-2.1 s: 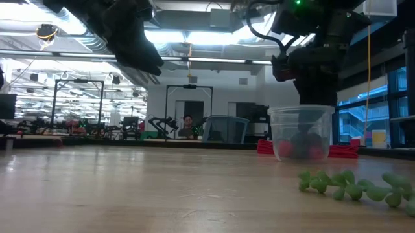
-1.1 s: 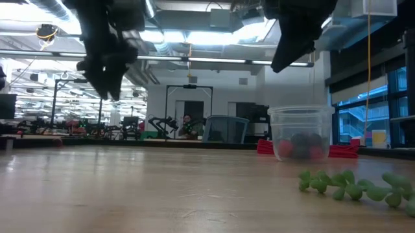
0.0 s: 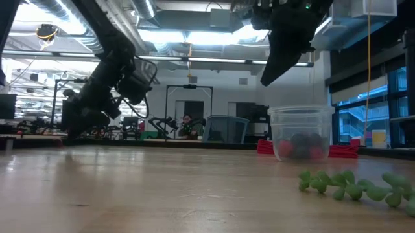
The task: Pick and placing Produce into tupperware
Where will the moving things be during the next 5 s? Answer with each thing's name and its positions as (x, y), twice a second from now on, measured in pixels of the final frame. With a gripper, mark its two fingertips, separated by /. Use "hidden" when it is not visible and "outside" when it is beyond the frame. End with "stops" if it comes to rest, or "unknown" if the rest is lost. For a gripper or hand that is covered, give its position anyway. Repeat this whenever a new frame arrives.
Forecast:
red cherry: (58, 142) (58, 142) (58, 142) (58, 142) (58, 142) (58, 143) (59, 143) (59, 143) (61, 143) (65, 143) (68, 143)
robot's left gripper: (61, 130)/(67, 139) (55, 129)/(64, 139) (51, 139)/(62, 148) (50, 142)/(62, 149) (44, 140)/(54, 147) (49, 140)/(64, 148) (55, 137)/(73, 145) (53, 142)/(72, 149) (53, 143)/(71, 149) (55, 144)/(70, 149) (57, 145)/(69, 149)

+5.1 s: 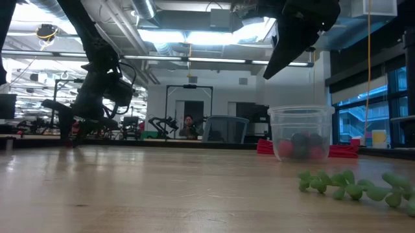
red cherry: (69, 143) (73, 142) hidden hidden hidden hidden hidden hidden hidden (171, 47) (254, 82)
robot's left gripper: (58, 145)/(68, 149) (63, 147)/(68, 148) (100, 125)/(103, 125) (170, 76)/(170, 74) (168, 42)/(166, 39) (169, 49)/(168, 46) (167, 45)/(165, 41) (167, 38)/(164, 34) (167, 39)/(164, 35) (168, 51)/(161, 35) (161, 74)/(154, 59)
robot's right gripper: (267, 77)/(265, 79) (267, 77)/(265, 79) (281, 86)/(279, 86) (257, 70)/(257, 73) (207, 25)/(210, 30) (162, 22)/(167, 25) (160, 22)/(164, 24) (159, 20)/(161, 22) (160, 21)/(160, 21) (169, 33)/(169, 33) (243, 71)/(243, 71)

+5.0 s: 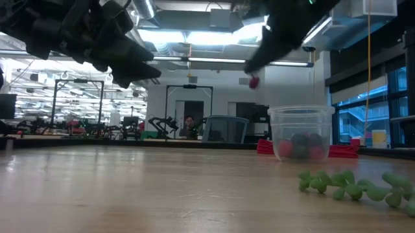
red cherry: (254, 82) (290, 110) hidden hidden hidden hidden hidden hidden hidden hidden hidden
robot's left gripper: (161, 74)/(154, 59) (158, 79)/(151, 66) (158, 79)/(151, 66) (161, 80)/(157, 68) (161, 96)/(165, 89) (149, 72)/(153, 66) (126, 73)/(129, 68) (115, 90)/(121, 86) stops
robot's right gripper: (243, 71)/(243, 71) (279, 100)/(279, 100) (290, 122)/(290, 121) (293, 118)/(294, 116) (305, 80)/(307, 79) (306, 81)/(309, 82) (320, 73)/(322, 74) (327, 67)/(330, 68) (319, 72)/(321, 73) stops

